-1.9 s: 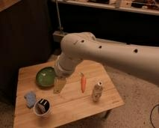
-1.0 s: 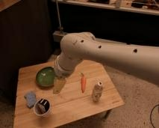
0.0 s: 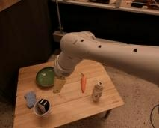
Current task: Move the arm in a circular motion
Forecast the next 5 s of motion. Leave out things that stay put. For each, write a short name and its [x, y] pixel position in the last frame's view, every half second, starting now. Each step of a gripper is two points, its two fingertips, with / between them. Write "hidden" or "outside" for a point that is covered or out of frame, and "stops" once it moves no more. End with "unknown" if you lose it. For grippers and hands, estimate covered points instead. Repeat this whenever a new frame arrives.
robot's right gripper: [54, 91]/[51, 69] [53, 81]/[49, 62] [60, 76]/[57, 61] [72, 80]/[71, 66] [86, 81]/[87, 67] [98, 83]/[100, 68] [105, 85]/[109, 66] [98, 91]/[98, 70] [75, 85]/[72, 61] [61, 75]/[54, 53] [62, 62]/[54, 44]

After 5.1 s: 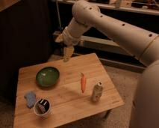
robot's right gripper: [63, 61]/[56, 43] [73, 66]/[68, 52] [89, 71]/[86, 57] [103, 76]/[102, 61] [105, 84]/[104, 66] [88, 90]/[84, 68] [64, 80]/[56, 56] [48, 72]/[35, 50] [49, 63]/[36, 43] [62, 62]/[55, 46] [77, 67]/[74, 53]

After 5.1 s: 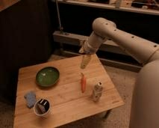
robot's right gripper: [80, 67]/[78, 53] [92, 69]/[91, 54] [93, 80]/[92, 64] [89, 85]/[88, 67] [78, 79]/[74, 56] [71, 76]/[66, 52] [68, 78]/[61, 55] [51, 75]/[42, 55] [53, 65]/[44, 49] [66, 57]/[59, 41] [86, 57]/[81, 40]

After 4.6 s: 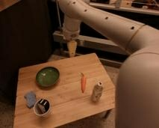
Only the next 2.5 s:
robot's right gripper: [69, 56]/[63, 41] [90, 58]/[86, 40] [110, 65]/[108, 46] [118, 79]/[115, 57] [100, 88]/[95, 65] [73, 91]/[67, 70]

